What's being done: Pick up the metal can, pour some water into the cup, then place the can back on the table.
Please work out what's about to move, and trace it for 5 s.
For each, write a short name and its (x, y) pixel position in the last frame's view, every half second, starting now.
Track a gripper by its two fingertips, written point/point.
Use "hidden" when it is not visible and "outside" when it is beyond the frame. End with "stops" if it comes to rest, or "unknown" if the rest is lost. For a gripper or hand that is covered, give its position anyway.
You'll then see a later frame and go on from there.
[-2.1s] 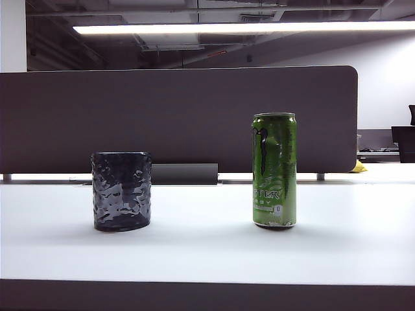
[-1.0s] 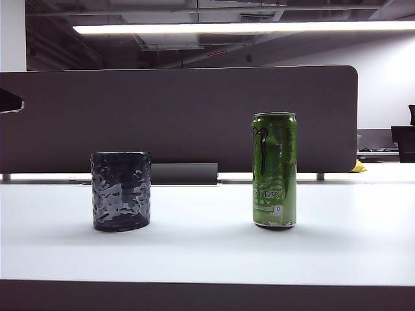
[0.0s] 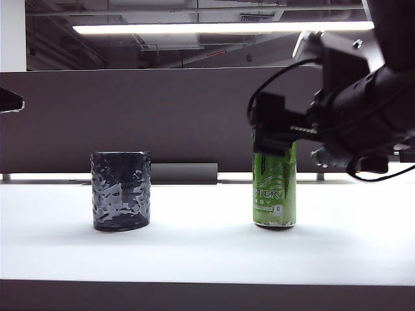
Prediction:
green metal can: (274, 170) (277, 170) (275, 170) (275, 170) (275, 170) (274, 170) (270, 170) (269, 170) (267, 168) (261, 152) (245, 123)
robot's right gripper: (253, 148)/(311, 159) (253, 146)/(306, 156) (239, 149)/(289, 160) (237, 149)/(287, 161) (237, 149)/(287, 161) (235, 149)/(284, 161) (240, 150)/(279, 160) (243, 151)/(276, 160) (240, 151)/(273, 159) (233, 131)/(265, 140) (214, 100)/(244, 108)

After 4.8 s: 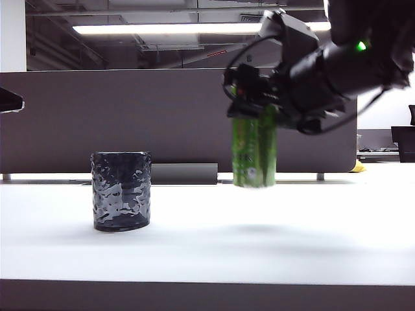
green metal can: (255, 133) (229, 107) (212, 87) (205, 87) (195, 86) (194, 87) (194, 89) (193, 89) (185, 82) (178, 88) (174, 102)
robot's left gripper: (27, 105)/(27, 105) (26, 105)/(27, 105) (26, 105)/(26, 105) (25, 105)/(25, 105) (16, 107)/(16, 107) stops
robot's right gripper: (225, 113)/(256, 122) (200, 86)/(230, 94) (185, 66)/(213, 73) (176, 68)/(204, 75) (165, 65)/(194, 72) (164, 68)/(193, 74) (164, 69)/(193, 75) (164, 69)/(193, 75) (159, 64)/(188, 70) (147, 69)/(175, 73) (140, 90)/(168, 91)

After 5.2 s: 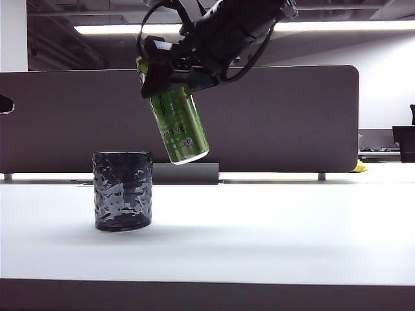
green metal can: (173, 107) (173, 113) (171, 115) (171, 120) (166, 127) (170, 133) (169, 130) (165, 128) (165, 128) (164, 122) (165, 122)
robot's right gripper: (141, 94)/(168, 94) (141, 105)/(167, 102) (141, 108)/(165, 102) (145, 119)/(166, 109) (137, 129)/(154, 113) (145, 140)/(159, 120) (141, 136)/(156, 116) (140, 135)/(153, 113) (143, 139)/(152, 115) (145, 138)/(151, 112) (145, 139)/(149, 112)

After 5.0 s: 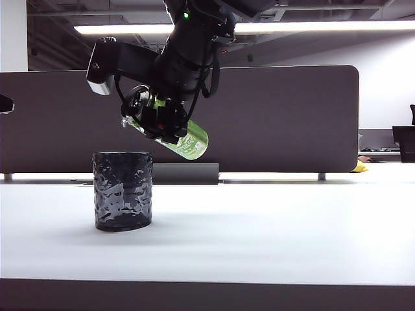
green metal can: (165, 122) (165, 120) (165, 118) (162, 117) (163, 117) (163, 116) (163, 113) (163, 113) stops
robot's right gripper: (145, 139)/(149, 112) (147, 137)/(149, 109) (148, 137)/(148, 109) (144, 137)/(143, 108) (147, 137)/(145, 108) (147, 136)/(145, 107) (147, 133)/(146, 104) (148, 132)/(145, 103) stops

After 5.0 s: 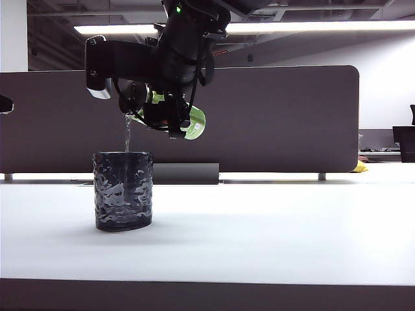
green metal can: (162, 110) (162, 110) (165, 111) (169, 116) (172, 119) (188, 112) (211, 106) (219, 128) (232, 135) (260, 149) (261, 149)
robot's left gripper: (16, 108)/(16, 108) (16, 108)/(16, 108) (16, 108)/(16, 108) (16, 108)/(16, 108) (16, 108)/(16, 108) (16, 108)/(16, 108) (16, 107)/(16, 107) outside outside stops
robot's right gripper: (147, 129)/(145, 100) (147, 129)/(145, 100) (145, 129)/(149, 100) (144, 129)/(156, 105) (145, 122)/(165, 105) (169, 105)/(193, 94) (186, 99)/(211, 95) (195, 119)/(220, 117) (208, 126)/(234, 126) (236, 133)/(264, 136) (237, 128)/(265, 133)

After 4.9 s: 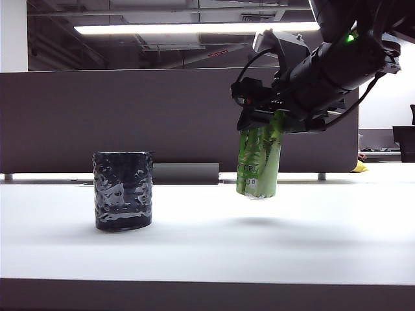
green metal can: (261, 145) (263, 163) (263, 170) stops
robot's right gripper: (237, 128)/(265, 133) (237, 141)/(265, 145) (239, 152)/(269, 155) (229, 148)/(275, 153) (226, 130)/(271, 137) (236, 23)/(281, 41) outside outside outside outside outside

